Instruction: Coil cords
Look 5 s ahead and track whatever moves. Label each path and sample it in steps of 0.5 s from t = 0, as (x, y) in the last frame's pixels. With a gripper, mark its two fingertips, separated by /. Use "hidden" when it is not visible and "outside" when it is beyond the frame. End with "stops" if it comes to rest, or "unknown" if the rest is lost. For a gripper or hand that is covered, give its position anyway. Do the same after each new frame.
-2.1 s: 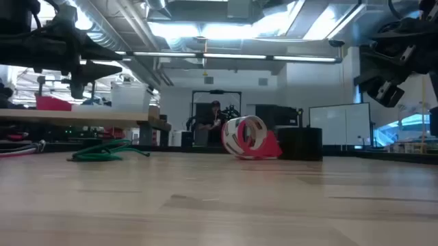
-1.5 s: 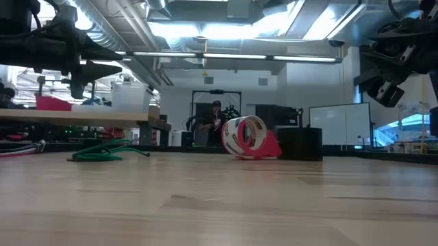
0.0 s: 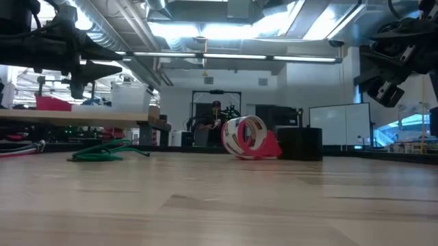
robot's left gripper: (120, 69)/(121, 59) (120, 69)/(121, 59) (120, 69)/(121, 59) (120, 69)/(121, 59) (120, 69)/(121, 59) (119, 70)/(121, 61) (119, 74)/(121, 63) (118, 67)/(118, 55) (70, 89)/(74, 78) (68, 127)/(75, 116) (77, 138)/(85, 128)
robot's right gripper: (370, 45)/(363, 60) (370, 45)/(363, 60) (370, 45)/(363, 60) (369, 46)/(362, 61) (343, 40)/(340, 52) (342, 28)/(338, 40) (299, 2)/(298, 15) (263, 25)/(265, 38) (248, 32)/(250, 46) (246, 26)/(248, 39) (246, 22)/(247, 35)

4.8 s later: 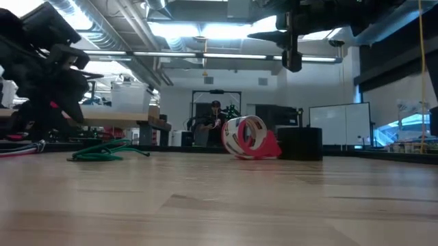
green cord: (104, 152) (103, 135) (110, 136) (114, 136) (116, 137) (129, 154) (129, 154) (129, 154) (131, 154) (134, 154) (146, 148)
black spool: (93, 149) (97, 135) (106, 136) (112, 137) (115, 137) (129, 150) (129, 150) (129, 150) (133, 149) (138, 150) (152, 142)
robot's left gripper: (74, 134)/(82, 123) (67, 148)/(76, 139) (89, 133)/(97, 122) (112, 111)/(119, 98) (132, 94)/(137, 80) (104, 89)/(110, 79) (100, 120)/(108, 114) (114, 135)/(122, 129) (112, 137)/(121, 132) (123, 147)/(132, 138) (139, 134)/(140, 133)
robot's right gripper: (246, 23)/(247, 37) (245, 19)/(246, 33) (245, 19)/(246, 32) (245, 19)/(246, 32) (244, 12)/(245, 26) (245, 10)/(245, 24) (245, 10)/(245, 24) (245, 9)/(245, 24) (245, 8)/(245, 22) stops

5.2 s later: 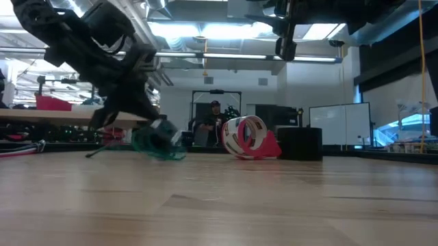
green cord: (152, 144) (177, 118) hidden hidden hidden hidden (142, 140) (108, 96) (129, 124) (163, 113) (164, 114)
black spool: (159, 137) (181, 95) hidden hidden hidden hidden hidden hidden hidden (193, 1) (195, 2)
robot's left gripper: (159, 118)/(159, 117) (176, 78)/(176, 78) outside outside outside outside outside outside outside outside outside
robot's right gripper: (246, 3)/(246, 18) (244, 9)/(244, 23) (243, 12)/(244, 26) (243, 12)/(244, 26) (243, 11)/(243, 24) (243, 2)/(243, 16) outside/(242, 10) outside/(242, 2) outside outside/(227, 3) outside/(214, 3)

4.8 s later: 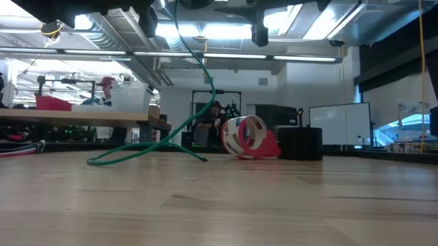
green cord: (164, 114) (164, 115) (164, 115) (164, 114) (159, 108) (158, 103) (166, 101) (169, 103) stops
robot's right gripper: outside/(215, 10) outside/(215, 4) outside/(214, 6) outside outside outside outside outside outside stops

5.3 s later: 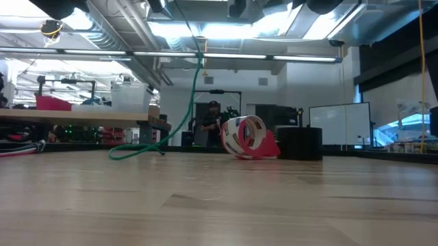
green cord: (169, 105) (171, 106) (162, 108) (162, 110) (165, 112) (169, 115) (172, 117) (174, 120) (175, 118) (177, 117) (178, 116)
black spool: hidden hidden hidden hidden (175, 2) (193, 2) (201, 4) (204, 10) (203, 7) (204, 4) (205, 3)
robot's right gripper: outside outside outside outside outside outside outside outside/(222, 6) (222, 3)/(224, 11) outside outside

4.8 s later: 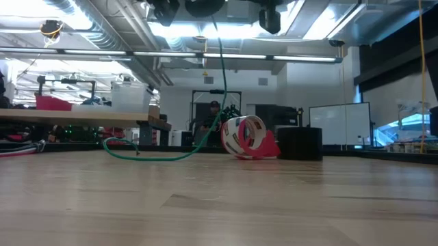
green cord: (177, 116) (178, 115) (179, 114) (179, 114) (180, 112) (183, 111) (197, 111) (202, 111) (196, 109) (189, 106) (185, 105)
robot's right gripper: outside/(225, 0) outside outside outside outside outside outside outside outside outside outside

